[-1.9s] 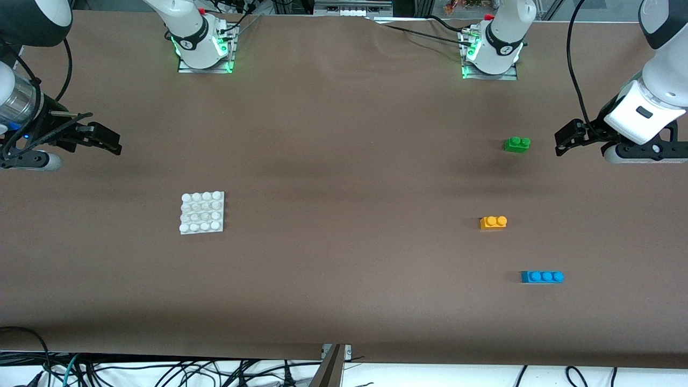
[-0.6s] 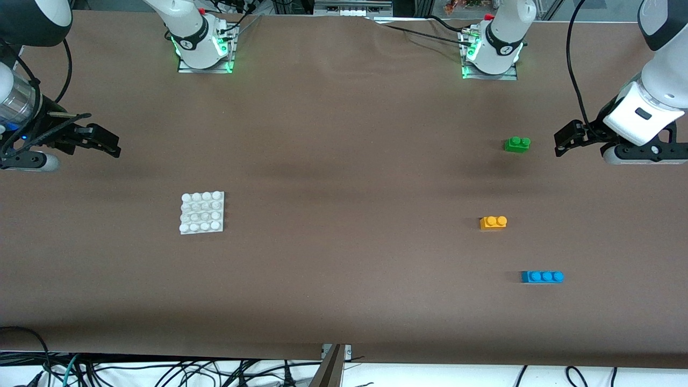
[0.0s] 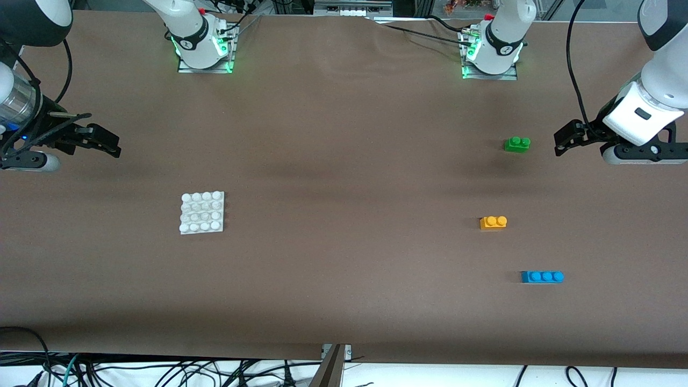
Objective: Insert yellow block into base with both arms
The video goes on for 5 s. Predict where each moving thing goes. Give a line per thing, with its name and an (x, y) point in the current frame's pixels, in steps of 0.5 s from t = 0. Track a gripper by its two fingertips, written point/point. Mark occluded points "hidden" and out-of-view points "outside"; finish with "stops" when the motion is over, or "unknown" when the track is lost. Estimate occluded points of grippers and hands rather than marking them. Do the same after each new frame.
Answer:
robot's right gripper: (76, 151)/(117, 154) (73, 151)/(115, 154) (73, 151)/(115, 154) (73, 151)/(115, 154) (74, 152)/(115, 154) (85, 157)/(125, 158) (116, 180)/(152, 180) (154, 200)/(184, 199) (166, 211)/(194, 211) stops

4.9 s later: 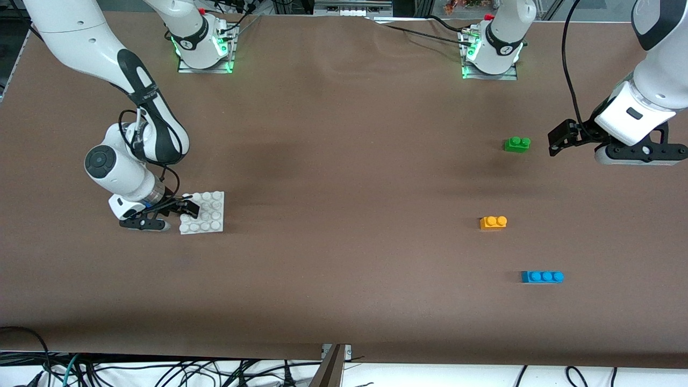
white studded base plate: (202, 213) (202, 213) (202, 213) (210, 213) (231, 213) (252, 212) (274, 210) (296, 207) (316, 205) (337, 199) (355, 193)
robot's right gripper: (169, 214)/(195, 216) (172, 215)/(198, 217) (178, 217)/(199, 218) (186, 217)/(207, 218) (209, 216)/(229, 218) (232, 214)/(251, 217) (249, 213)/(269, 216) (274, 208)/(294, 212) (295, 205)/(315, 209) (323, 196)/(343, 201) (335, 191)/(355, 196)

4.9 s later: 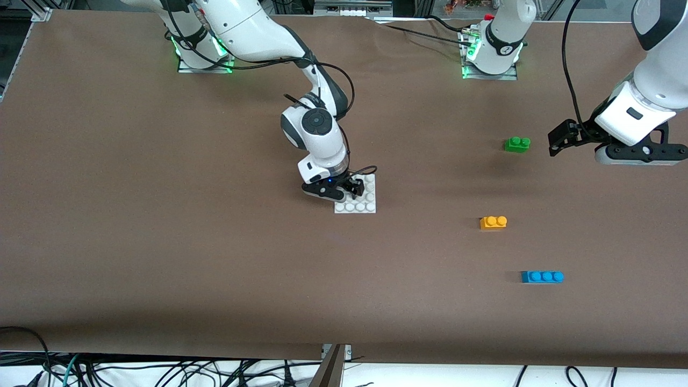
robot's left gripper: (552, 152)/(594, 152) (552, 152)/(594, 153) (550, 153)/(590, 154) (549, 154)/(589, 155) (547, 155)/(587, 156) (536, 162)/(574, 163) (516, 200)/(550, 200) (491, 221)/(520, 223) (480, 220)/(508, 222) stops
robot's right gripper: (334, 191)/(354, 197) (343, 185)/(363, 190) (346, 183)/(367, 188) (346, 184)/(366, 188) (335, 187)/(360, 195) (294, 200)/(325, 208) (229, 208)/(263, 214) (178, 193)/(215, 196) (126, 169)/(164, 169) (109, 149)/(148, 148) (101, 143)/(142, 142)

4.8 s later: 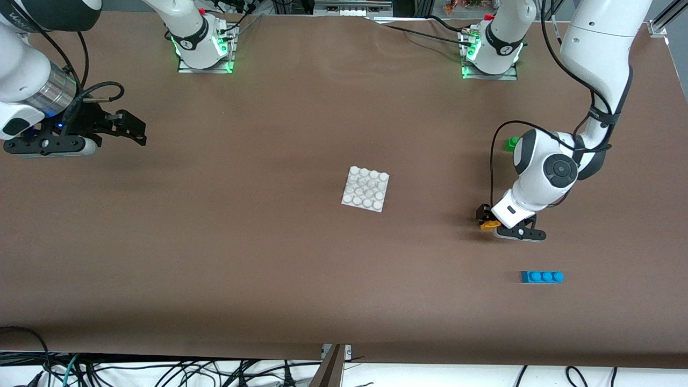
yellow block: (493, 224) (492, 224) (492, 224) (494, 221) (475, 210) (438, 199) (397, 190) (370, 183) stops
robot's left gripper: (481, 221)/(506, 224) (482, 221)/(505, 224) (483, 222)/(504, 224) (486, 221)/(504, 222) (474, 208)/(495, 210) (406, 192)/(426, 195) (358, 178)/(376, 184) (358, 179)/(376, 185) (357, 176)/(375, 183) (358, 177)/(375, 183) (354, 176)/(381, 185)

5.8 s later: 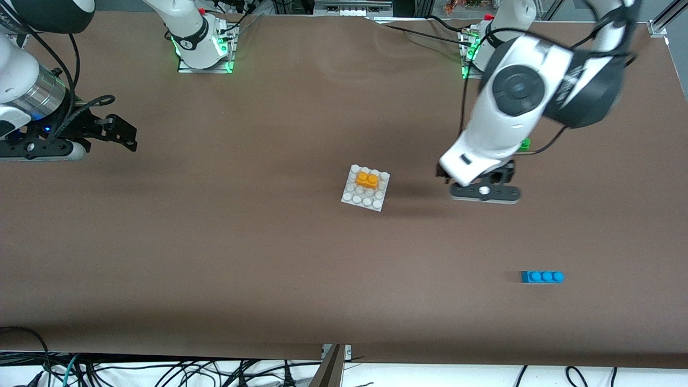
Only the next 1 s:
robot's left gripper: (447, 179)/(485, 182) (513, 163)/(555, 163) (567, 163)/(609, 163)

